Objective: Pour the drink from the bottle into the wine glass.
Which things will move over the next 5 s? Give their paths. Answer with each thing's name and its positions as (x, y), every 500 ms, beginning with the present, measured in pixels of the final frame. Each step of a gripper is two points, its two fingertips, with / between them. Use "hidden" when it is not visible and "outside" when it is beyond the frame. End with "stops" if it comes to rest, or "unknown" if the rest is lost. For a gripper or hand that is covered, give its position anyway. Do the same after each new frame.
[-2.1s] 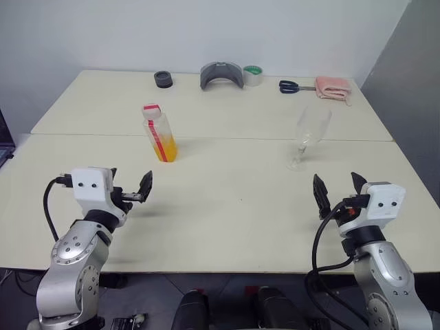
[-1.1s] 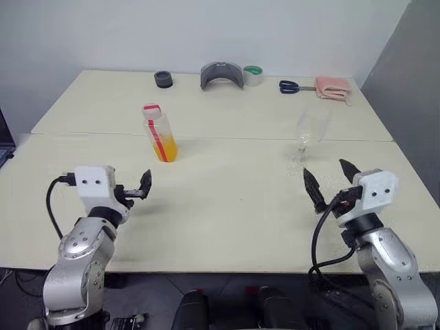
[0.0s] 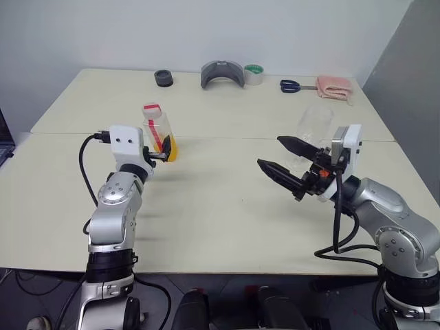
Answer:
clear bottle of orange drink: (160, 135) (160, 135) (160, 135) (160, 135) (167, 136) (198, 144) (236, 152) (240, 158) (242, 157) (241, 158) (240, 162)
white bottle cap with red tape: (152, 111) (152, 111) (152, 111) (152, 111) (161, 111) (196, 116) (237, 121) (243, 128) (245, 128) (243, 128) (241, 130)
left gripper: (138, 135)/(169, 135) (144, 127)/(173, 128) (147, 120)/(176, 121) (150, 115)/(176, 116) (158, 117)/(178, 118) (197, 124)/(214, 129) (245, 131)/(256, 143) (249, 140)/(259, 154) (251, 139)/(262, 152) (252, 139)/(263, 152) (254, 142)/(264, 158)
right gripper: (257, 160)/(277, 138) (256, 157)/(278, 134) (256, 156)/(277, 134) (255, 157)/(276, 134) (255, 154)/(277, 131) (254, 138)/(277, 116) (242, 126)/(265, 108) (224, 127)/(249, 110) (228, 126)/(248, 112) (231, 126)/(243, 115) (230, 130)/(238, 115)

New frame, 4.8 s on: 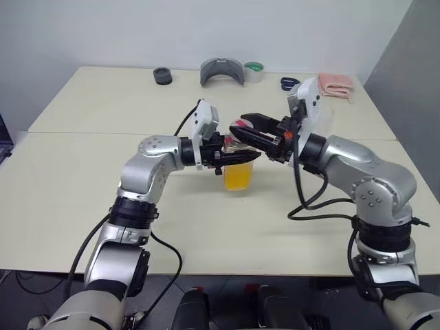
clear bottle of orange drink: (239, 159) (241, 166) (237, 166) (232, 160) (233, 156) (237, 154) (237, 154) (237, 154) (237, 160) (240, 169) (236, 163)
left gripper: (252, 140)/(262, 154) (258, 146)/(267, 163) (255, 145)/(263, 162) (248, 141)/(256, 157) (246, 140)/(256, 154) (249, 138)/(259, 152) (250, 138)/(259, 151) (250, 138)/(260, 151) (252, 142)/(261, 158) (260, 150)/(269, 169) (254, 143)/(264, 161)
right gripper: (229, 127)/(241, 115) (232, 134)/(233, 115) (246, 140)/(250, 115) (235, 131)/(254, 107) (218, 124)/(244, 103) (214, 128)/(237, 110) (215, 125)/(234, 110) (218, 121)/(234, 109) (219, 127)/(228, 112) (223, 142)/(216, 111) (233, 136)/(233, 103)

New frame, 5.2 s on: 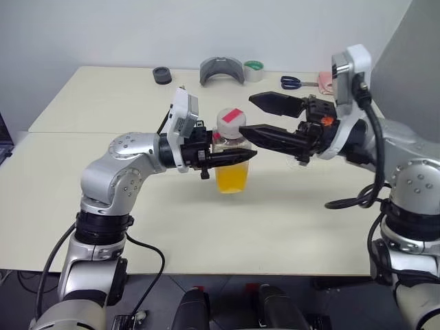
clear bottle of orange drink: (232, 157) (235, 154) (235, 155) (239, 160) (241, 171) (238, 158) (234, 153) stops
white bottle cap with red tape: (232, 122) (235, 121) (236, 122) (240, 126) (243, 131) (237, 120) (234, 116) stops
left gripper: (248, 137)/(258, 153) (247, 135)/(258, 150) (249, 135)/(260, 150) (255, 141)/(265, 158) (263, 151)/(272, 171) (254, 139)/(264, 155) (249, 133)/(260, 147) stops
right gripper: (239, 129)/(248, 98) (212, 130)/(234, 104) (217, 118)/(230, 105) (224, 129)/(230, 109) (229, 158)/(219, 122) (241, 146)/(250, 111) (221, 123)/(243, 94) (217, 119)/(240, 91) (221, 118)/(243, 88) (226, 123)/(247, 93) (232, 127)/(252, 98)

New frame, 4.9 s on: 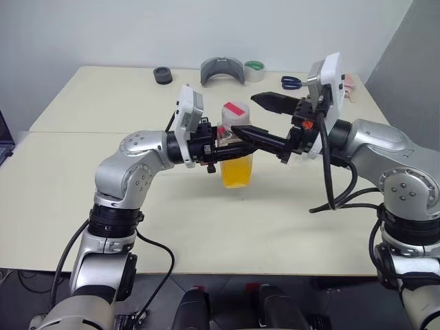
right gripper: (230, 127)/(250, 98) (235, 128)/(255, 99) (239, 130)/(259, 101) (241, 130)/(261, 102) (239, 127)/(258, 99) (237, 125)/(257, 97) (237, 124)/(257, 96) (238, 124)/(259, 95) (241, 123)/(261, 95) (244, 123)/(265, 96) (244, 124)/(265, 97)

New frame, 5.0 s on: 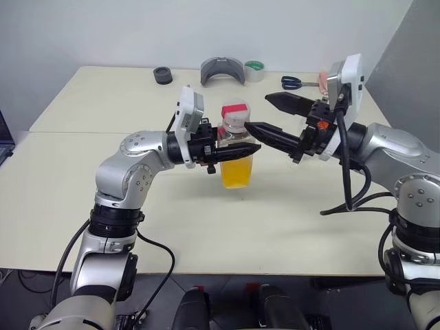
clear bottle of orange drink: (236, 151) (237, 152) (238, 152) (239, 153) (239, 153) (240, 153) (240, 153) (242, 153) (182, 126) (151, 132) (149, 133)
white bottle cap with red tape: (236, 113) (237, 115) (238, 115) (239, 115) (256, 108) (274, 101) (297, 157) (303, 199) stops
left gripper: (250, 131)/(262, 146) (251, 132)/(263, 146) (252, 132)/(264, 146) (253, 132)/(265, 146) (253, 132)/(265, 147) (254, 133)/(265, 148) (254, 133)/(266, 148) (256, 133)/(268, 147) (180, 108)/(199, 112) (140, 114)/(160, 114) (135, 115)/(166, 116)
right gripper: (244, 124)/(265, 97) (238, 124)/(256, 96) (230, 123)/(247, 95) (224, 122)/(237, 96) (243, 112)/(255, 92) (262, 103)/(272, 87) (286, 153)/(304, 141) (294, 190)/(320, 182) (268, 162)/(286, 135) (250, 155)/(265, 127) (245, 155)/(261, 126)

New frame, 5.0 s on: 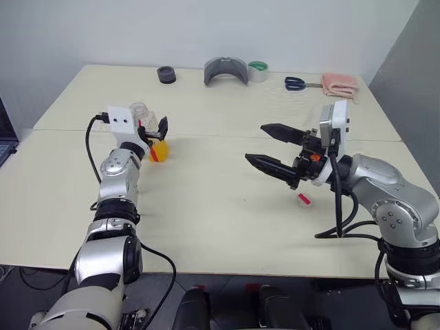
clear bottle of orange drink: (149, 133) (147, 134) (145, 135) (144, 136) (142, 136) (142, 136) (140, 137) (142, 136) (142, 136) stops
clear wine glass: (309, 136) (309, 136) (308, 136) (307, 135) (306, 135) (309, 132) (236, 142) (226, 147) stops
left gripper: (135, 115)/(166, 116) (129, 156)/(162, 157) (159, 158)/(187, 168) (190, 160)/(212, 179) (214, 162)/(232, 188) (212, 162)/(231, 187) (170, 186)/(197, 204) (160, 190)/(189, 204) (130, 176)/(161, 183) (116, 156)/(149, 159) (118, 141)/(151, 144)
right gripper: (245, 155)/(261, 126) (256, 167)/(272, 144) (266, 161)/(286, 146) (277, 156)/(300, 147) (283, 149)/(308, 146) (292, 144)/(298, 144) (223, 157)/(229, 154) (217, 165)/(228, 158) (248, 183)/(262, 163) (258, 188)/(271, 158) (256, 182)/(270, 152)

